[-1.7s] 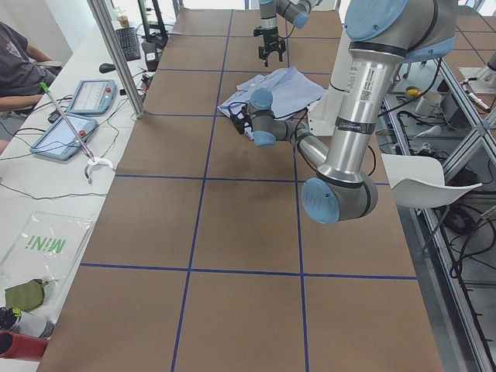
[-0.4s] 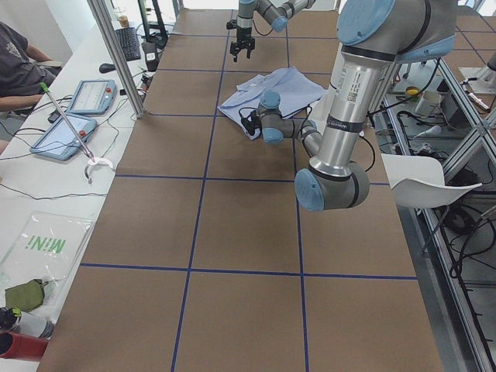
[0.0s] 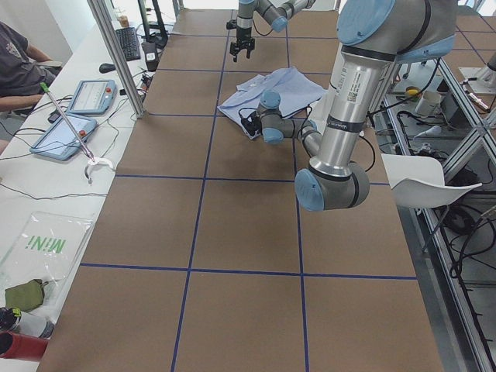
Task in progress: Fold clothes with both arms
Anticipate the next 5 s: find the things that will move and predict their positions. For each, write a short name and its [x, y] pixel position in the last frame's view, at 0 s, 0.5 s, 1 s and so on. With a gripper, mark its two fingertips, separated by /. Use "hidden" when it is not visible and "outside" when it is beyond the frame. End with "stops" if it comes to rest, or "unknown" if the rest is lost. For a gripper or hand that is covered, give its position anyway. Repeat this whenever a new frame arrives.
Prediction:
light blue shirt: [273, 97] [263, 103] [254, 108] [245, 113] [238, 116] stops
robot's left gripper: [259, 133]/[256, 129] [253, 129]/[253, 129] [221, 130]/[221, 130] [188, 130]/[188, 130] [191, 133]/[188, 124] [201, 136]/[199, 127] [202, 139]/[199, 130] [202, 140]/[199, 131] [202, 136]/[200, 127] [202, 134]/[200, 125] [206, 136]/[204, 127]
robot's right gripper: [236, 62]/[248, 59] [236, 62]/[248, 59] [236, 62]/[248, 58] [234, 64]/[246, 61] [238, 76]/[248, 72] [248, 91]/[255, 85] [260, 98]/[261, 87] [265, 101]/[264, 89] [266, 88]/[264, 76] [259, 89]/[257, 77] [252, 99]/[250, 86]

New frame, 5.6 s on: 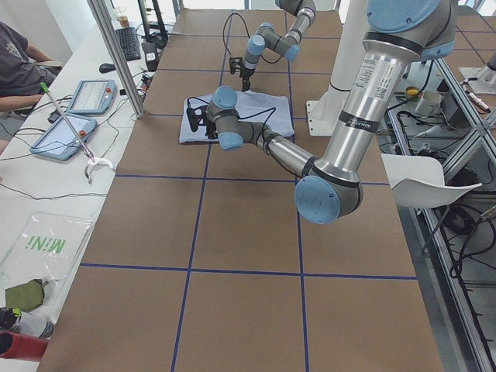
robot's left gripper: [207, 135]/[204, 126] [204, 134]/[201, 125] [204, 134]/[201, 125] [204, 135]/[201, 126] [204, 135]/[201, 126] [204, 134]/[201, 125] [204, 134]/[201, 125] [205, 134]/[202, 125] [228, 130]/[224, 122] [269, 133]/[263, 126] [288, 139]/[281, 132]
robot's right gripper: [244, 91]/[242, 78] [243, 83]/[243, 71] [253, 90]/[261, 82] [266, 95]/[277, 90] [275, 98]/[286, 94] [277, 99]/[287, 96] [280, 99]/[283, 98] [281, 97]/[282, 97] [281, 93]/[282, 93] stops

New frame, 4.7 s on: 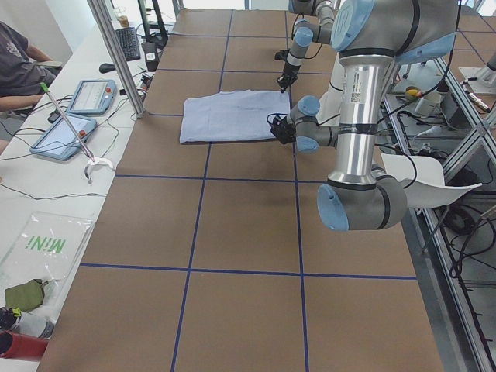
light blue shirt: [236, 117] [236, 117] [236, 117] [236, 117] [239, 116] [243, 113] [246, 110] [236, 113] [233, 114] [229, 113] [227, 113]
robot's left gripper: [281, 138]/[274, 131] [291, 138]/[283, 132] [292, 137]/[286, 130] [292, 137]/[288, 133] [290, 134]/[290, 134] [297, 119]/[296, 119] [291, 104]/[291, 104] [258, 106]/[258, 105] [237, 109]/[237, 109] [218, 113]/[218, 113] [206, 119]/[205, 119]
robot's right gripper: [282, 92]/[283, 92] [283, 92]/[283, 92] [282, 92]/[283, 92] [282, 91]/[283, 91] [282, 91]/[283, 91] [291, 85]/[291, 85] [286, 70]/[287, 70] [261, 63]/[261, 63] [239, 70]/[239, 70] [221, 76]/[222, 76] [210, 83]/[210, 83]

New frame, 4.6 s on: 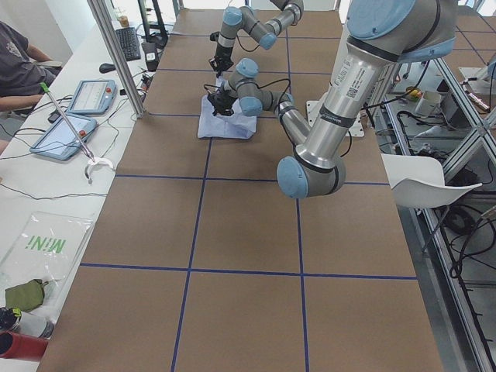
robot's left gripper: [215, 114]/[215, 114] [205, 120]/[204, 120] [198, 127]/[197, 126] [188, 133]/[184, 125] [191, 149]/[191, 140] [191, 181]/[196, 171] [181, 213]/[190, 203] [173, 237]/[186, 219] [175, 249]/[188, 224] [176, 259]/[187, 233] [194, 259]/[204, 233]
robot's right gripper: [219, 77]/[219, 77] [209, 85]/[209, 85] [202, 89]/[206, 88] [190, 78]/[203, 75] [197, 59]/[206, 53] [209, 31]/[213, 24] [223, 12]/[223, 6] [242, 5]/outside [247, 5]/outside [244, 11]/[244, 5] [243, 13]/[243, 7]

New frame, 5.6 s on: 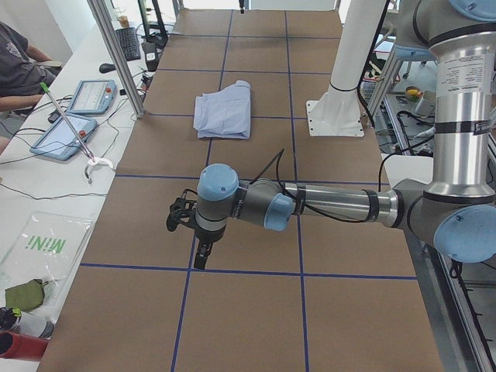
robot's left gripper: [201, 265]/[210, 238] [203, 260]/[211, 233] [204, 258]/[212, 231] [204, 256]/[213, 229] [202, 254]/[211, 227] [201, 252]/[211, 226] [201, 252]/[211, 226] [202, 252]/[211, 226] [202, 246]/[212, 220] stops

